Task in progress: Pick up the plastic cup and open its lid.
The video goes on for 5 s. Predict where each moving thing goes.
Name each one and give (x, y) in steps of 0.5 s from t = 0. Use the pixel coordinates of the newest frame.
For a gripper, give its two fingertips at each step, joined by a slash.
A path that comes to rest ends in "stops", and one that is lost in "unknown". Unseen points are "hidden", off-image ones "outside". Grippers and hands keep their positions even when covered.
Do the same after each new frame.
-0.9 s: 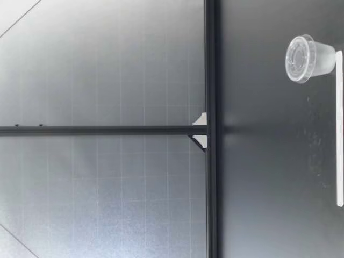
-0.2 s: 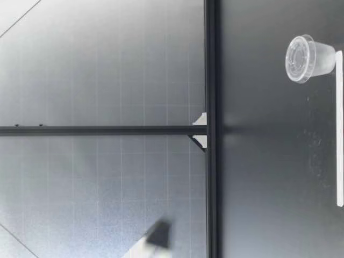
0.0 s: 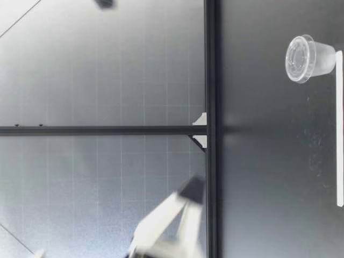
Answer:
translucent plastic cup: (317, 59) (317, 59) (317, 59) (317, 59) (315, 58) (310, 56) (312, 74) (309, 85) (164, 139) (123, 145) (120, 142)
clear plastic lid: (300, 59) (300, 59) (300, 59) (300, 59) (301, 55) (307, 43) (308, 61) (305, 72) (152, 135) (109, 142) (106, 139)
robot's left gripper: (195, 187)/(195, 187) (241, 136)/(272, 138) (276, 107)/(311, 102) (286, 89)/(323, 80) (289, 85)/(324, 75) (290, 79)/(326, 68) (294, 75)/(323, 67) (298, 85)/(317, 80) (166, 143)/(168, 145) (129, 149)/(125, 154) (128, 145)/(123, 149)
robot's right gripper: outside (181, 28)/(181, 28) (234, 45)/(234, 45) (250, 44)/(250, 44) (271, 42)/(271, 42) (284, 32)/(284, 32) (287, 51)/(287, 51) (213, 48)/(213, 48) (58, 54)/(56, 57) (112, 86)/(65, 95) (125, 96)/(74, 102)

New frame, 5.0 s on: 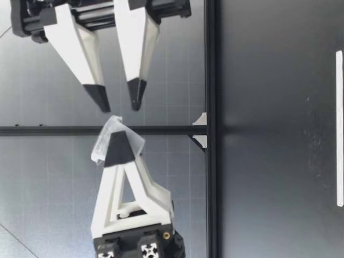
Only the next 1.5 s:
translucent plastic cup: (120, 142) (119, 140) (128, 140) (145, 141)
clear plastic lid: (106, 139) (105, 138) (139, 127) (285, 78)
robot's left gripper: (128, 145)/(123, 149) (127, 143)/(122, 148) (145, 135)/(142, 139) (150, 146)/(149, 152)
robot's right gripper: (125, 96)/(74, 102) (114, 106)/(64, 109) (91, 97)/(41, 98) (85, 73)/(48, 73)

